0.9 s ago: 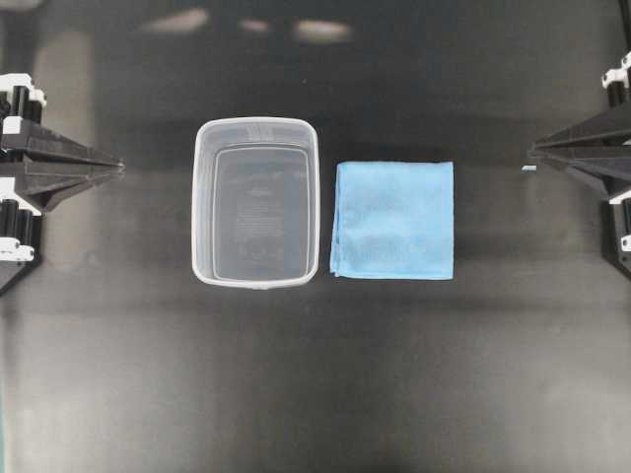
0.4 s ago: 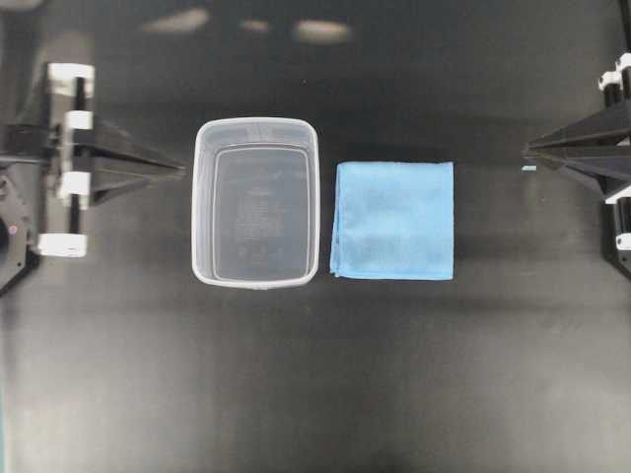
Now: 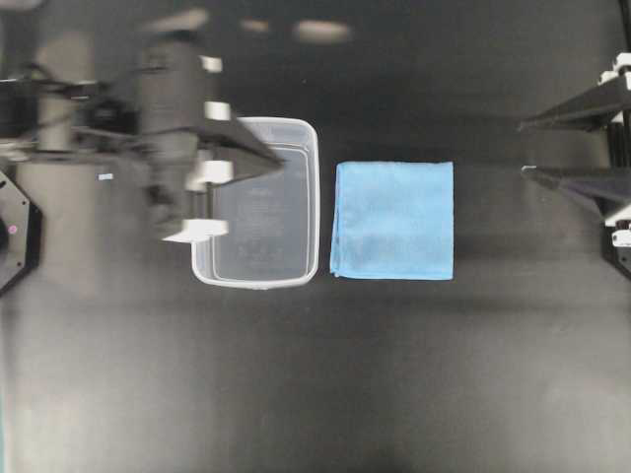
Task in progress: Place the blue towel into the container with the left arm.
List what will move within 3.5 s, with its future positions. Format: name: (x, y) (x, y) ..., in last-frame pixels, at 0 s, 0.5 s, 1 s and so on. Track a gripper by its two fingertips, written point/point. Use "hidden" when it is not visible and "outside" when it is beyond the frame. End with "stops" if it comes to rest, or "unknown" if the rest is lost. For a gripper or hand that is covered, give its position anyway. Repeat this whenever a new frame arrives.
blue towel: (393, 221) (393, 221) (393, 221) (393, 221) (349, 211) (304, 201) (264, 195) (256, 213)
robot's left gripper: (279, 156)/(279, 164) (370, 141)/(375, 213) (403, 184)/(401, 245) (392, 212)/(390, 239) (409, 181)/(409, 192) (278, 170)/(278, 181) (250, 180)/(250, 191) (252, 162)/(254, 216)
robot's right gripper: (533, 178)/(527, 118) (573, 178)/(564, 93) (588, 181)/(576, 95) stops

